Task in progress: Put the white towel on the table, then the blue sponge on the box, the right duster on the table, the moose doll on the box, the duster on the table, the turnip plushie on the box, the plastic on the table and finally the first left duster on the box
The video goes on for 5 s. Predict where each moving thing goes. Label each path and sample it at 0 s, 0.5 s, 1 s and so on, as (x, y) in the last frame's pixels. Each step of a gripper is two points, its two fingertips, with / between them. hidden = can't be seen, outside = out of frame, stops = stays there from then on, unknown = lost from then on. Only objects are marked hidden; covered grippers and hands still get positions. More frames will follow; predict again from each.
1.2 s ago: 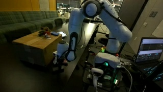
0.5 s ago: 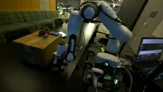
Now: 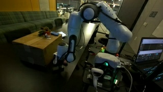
black duster: (59, 71) (59, 71) (59, 66) (59, 60) (55, 51) (50, 42) (46, 38) (43, 40) (41, 41) stops
gripper: (60, 66)/(60, 71) (60, 67)/(60, 70) (60, 64)/(60, 67) (60, 58)/(60, 62) (59, 49)/(59, 52) (54, 40)/(53, 42) (48, 36)/(46, 39) (44, 40)/(42, 42) (44, 40)/(41, 43) (45, 37)/(41, 41) (49, 33)/(46, 36)

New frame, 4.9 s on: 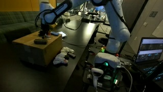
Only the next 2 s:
gripper: (47, 35)/(43, 38) (57, 29)/(54, 31) (66, 23)/(63, 25) (78, 21)/(75, 22) (80, 26)/(77, 27)

